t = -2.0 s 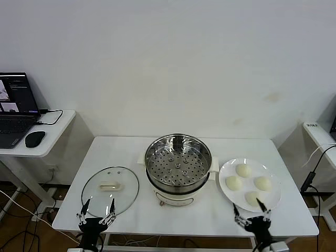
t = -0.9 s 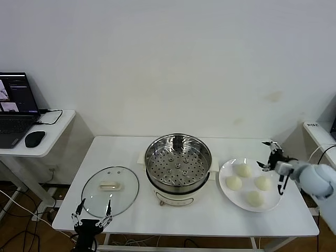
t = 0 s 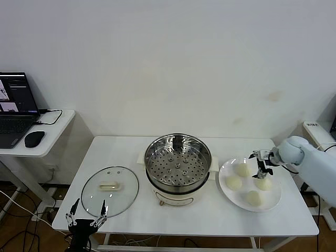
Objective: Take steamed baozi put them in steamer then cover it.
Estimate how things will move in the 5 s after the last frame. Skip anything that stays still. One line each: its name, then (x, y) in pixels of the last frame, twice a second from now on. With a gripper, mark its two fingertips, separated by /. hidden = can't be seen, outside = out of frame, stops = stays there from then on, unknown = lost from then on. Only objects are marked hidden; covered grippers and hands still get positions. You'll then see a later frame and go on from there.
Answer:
white baozi: (244, 170) (244, 170) (244, 170) (244, 171) (246, 165) (236, 141) (200, 129) (177, 141) (176, 145) (175, 149) (174, 150)
robot's left gripper: (79, 199)/(104, 200) (77, 200)/(102, 201) (77, 200)/(102, 202) (76, 201)/(101, 202) (76, 199)/(101, 200) (77, 197)/(103, 199) (73, 197)/(99, 198) (69, 198)/(95, 198) (68, 198)/(94, 198) (68, 198)/(94, 198) (69, 193)/(95, 194)
robot's right gripper: (250, 160)/(252, 177) (245, 162)/(248, 178) (244, 163)/(247, 178) (245, 166)/(247, 177) (246, 158)/(248, 169) (232, 132)/(235, 145) (192, 124)/(198, 137) (173, 138)/(183, 147) (171, 146)/(182, 153) (170, 141)/(185, 151) (198, 128)/(210, 145)

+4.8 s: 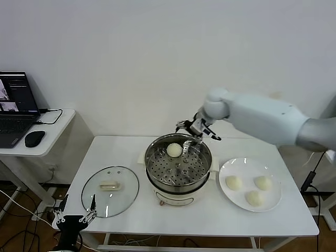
white baozi: (234, 183) (234, 183) (234, 183) (234, 183) (234, 183) (234, 183) (234, 181) (238, 169) (225, 145) (190, 142) (167, 152)
robot's left gripper: (67, 195)/(94, 195) (72, 190)/(98, 191) (69, 191)/(96, 192) (65, 194)/(91, 194) (64, 194)/(90, 194) (63, 194)/(90, 194) (64, 195)/(90, 195) (65, 192)/(91, 192) (68, 190)/(94, 191) (64, 190)/(91, 190) (61, 190)/(88, 189)
robot's right gripper: (182, 131)/(196, 145) (224, 136)/(232, 155) (240, 159)/(246, 178) (241, 169)/(246, 187) (236, 175)/(240, 192) (234, 176)/(237, 191) (235, 177)/(237, 188) (240, 165)/(241, 177) (228, 136)/(229, 150) (189, 135)/(190, 148) (167, 148)/(167, 160)

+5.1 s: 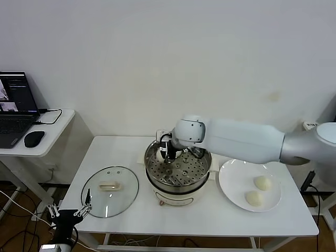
white baozi: (163, 155) (160, 161) stops
white baozi: (255, 198) (255, 198) (255, 198) (255, 198) (255, 198) (255, 198) (255, 198) (255, 198) (255, 197) (246, 179) (229, 152)
robot's right gripper: (166, 150)/(166, 162) (162, 155)/(162, 168) (162, 152)/(162, 170) (185, 142)/(189, 162) (233, 153)/(239, 174) (257, 176)/(263, 197) (257, 185)/(263, 205) (255, 188)/(259, 206) (255, 192)/(258, 206) (256, 182)/(259, 195) (241, 145)/(242, 158)

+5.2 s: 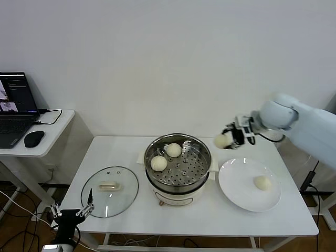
white baozi: (223, 141) (187, 153) (176, 169) (178, 177) stops
robot's left gripper: (64, 189)/(91, 189) (59, 190)/(86, 189) (56, 190)/(84, 188) (57, 191)/(84, 189) (57, 189)/(85, 187) (60, 186)/(87, 185) (61, 186)/(88, 186) (58, 188)/(85, 187) stops
robot's right gripper: (224, 135)/(226, 149) (183, 144)/(190, 157) (171, 164)/(182, 173) (174, 173)/(188, 181) (174, 159)/(191, 172) (207, 140)/(217, 159) (250, 151)/(255, 170) (267, 167)/(272, 185) (268, 173)/(271, 191) (263, 176)/(266, 191) (266, 178)/(267, 189)

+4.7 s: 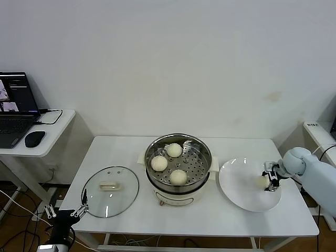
white baozi: (263, 183) (266, 178) (251, 156) (215, 144) (203, 147) (197, 153) (192, 158) stops
robot's left gripper: (58, 190)/(85, 189) (58, 190)/(85, 189) (61, 187)/(88, 187) (62, 186)/(89, 186) (58, 187)/(85, 186) (57, 186)/(85, 185) (57, 185)/(85, 184) (59, 185)/(86, 184) (61, 187)/(88, 186) (63, 180)/(88, 186) (85, 180)/(95, 193)
robot's right gripper: (264, 177)/(267, 191) (267, 177)/(268, 187) (258, 156)/(259, 166) (220, 136)/(221, 148) (195, 146)/(195, 157) (192, 155)/(192, 166) (194, 146)/(194, 164) (198, 137)/(194, 156) (208, 125)/(193, 141) (257, 154)/(236, 159) (308, 195)/(281, 192)

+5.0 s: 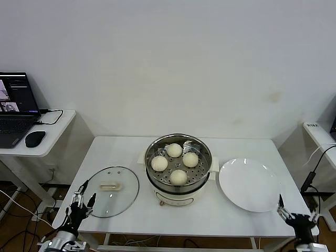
glass lid with cream handle: (110, 192) (110, 192) (111, 190) (111, 189) (111, 188) (111, 188) (109, 189) (108, 180) (106, 169) (112, 159) (144, 156)
robot's left gripper: (85, 180)/(95, 193) (100, 180)/(103, 192) (108, 172)/(111, 185) (106, 167)/(109, 180) (106, 166)/(109, 177) (108, 167)/(110, 175) (108, 172)/(109, 174) (99, 168)/(100, 170) (76, 153)/(77, 155) (97, 139)/(98, 140) (137, 134)/(138, 136)
robot's right gripper: (308, 195)/(281, 192) (321, 216)/(294, 209) (328, 225)/(299, 218) (325, 229)/(297, 222) (318, 231)/(291, 225) (316, 232)/(288, 226) (314, 232)/(287, 226) (308, 228)/(282, 223) (300, 224)/(274, 221) (293, 220)/(267, 219) (285, 218)/(260, 218)

